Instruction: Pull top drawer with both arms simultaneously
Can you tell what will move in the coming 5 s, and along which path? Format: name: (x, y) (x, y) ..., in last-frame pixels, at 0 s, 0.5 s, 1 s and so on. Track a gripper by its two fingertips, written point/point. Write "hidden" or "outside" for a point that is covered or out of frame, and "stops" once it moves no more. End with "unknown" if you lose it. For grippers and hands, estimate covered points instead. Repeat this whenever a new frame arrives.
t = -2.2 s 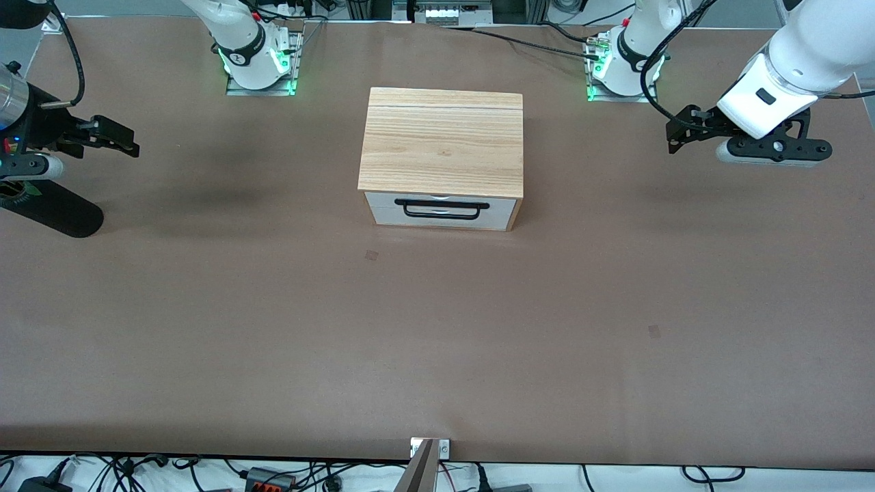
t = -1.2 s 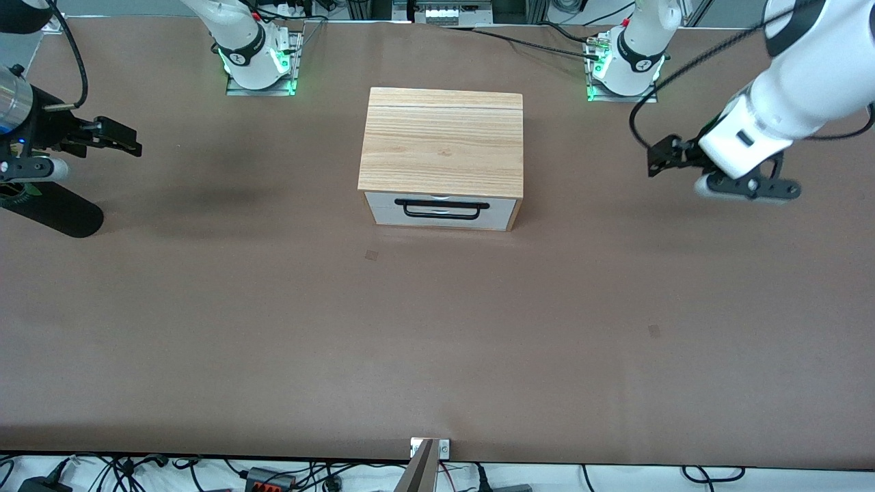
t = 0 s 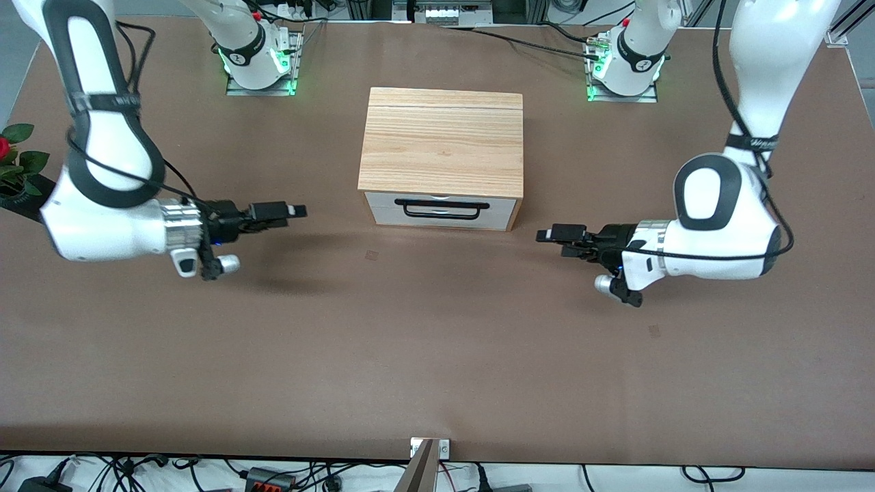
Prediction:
wooden drawer cabinet: (442, 157) (442, 157) (442, 157) (442, 157) (442, 157) (442, 157) (442, 158) (448, 162) (455, 169) stops
white-fronted drawer with black handle: (442, 169) (442, 169) (442, 169) (442, 169) (442, 169) (442, 169) (442, 172) (447, 181) (453, 189) (453, 194) (453, 199)
robot's left gripper: (536, 237)/(558, 251) (504, 240)/(512, 257) (479, 223)/(480, 234) (475, 212)/(475, 220) (471, 210)/(471, 216) (470, 212)/(469, 215) (470, 214)/(469, 217) (474, 229)/(473, 232) (480, 242)/(479, 244) (479, 243)/(479, 246) (480, 250)/(480, 253)
robot's right gripper: (288, 221)/(306, 212) (357, 235)/(362, 224) (403, 214)/(407, 201) (425, 214)/(427, 205) (428, 212)/(428, 209) (428, 212)/(429, 210) (428, 215)/(428, 212) (431, 228)/(432, 226) (437, 238)/(438, 236) (437, 240)/(438, 238) (437, 247)/(438, 244)

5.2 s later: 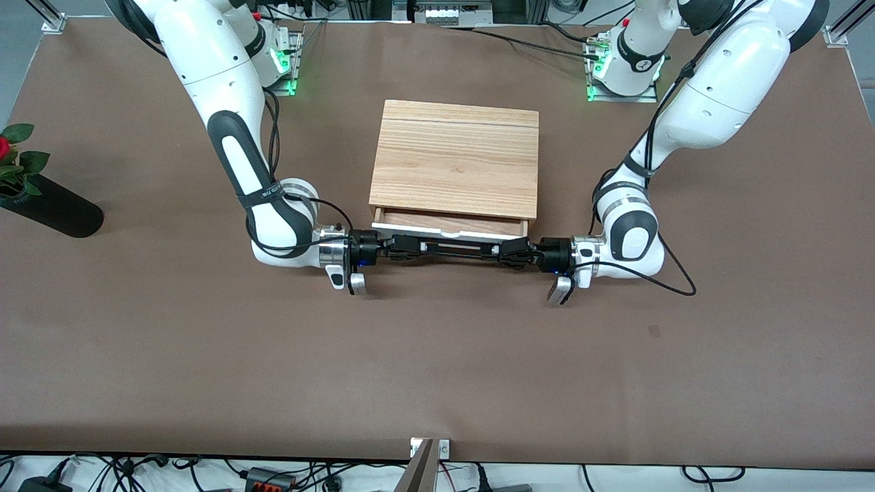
white-fronted drawer with black handle: (453, 201) (452, 210) (451, 219) (451, 225) stops
robot's left gripper: (480, 253)/(479, 256) (479, 261)/(479, 264) (479, 271)/(479, 274) (479, 278)/(479, 282) (489, 290)/(491, 302) (512, 306)/(519, 327) (554, 311)/(570, 331) (611, 269)/(640, 294) (711, 225)/(757, 247) (703, 201)/(756, 215) (680, 174)/(735, 184)
robot's right gripper: (437, 250)/(438, 248) (436, 258)/(437, 256) (435, 266)/(436, 264) (431, 278)/(433, 276) (411, 297)/(415, 290) (367, 291)/(384, 287) (283, 275)/(321, 268) (188, 227)/(235, 222) (106, 167)/(160, 167) (65, 159)/(122, 159) (64, 151)/(118, 153)

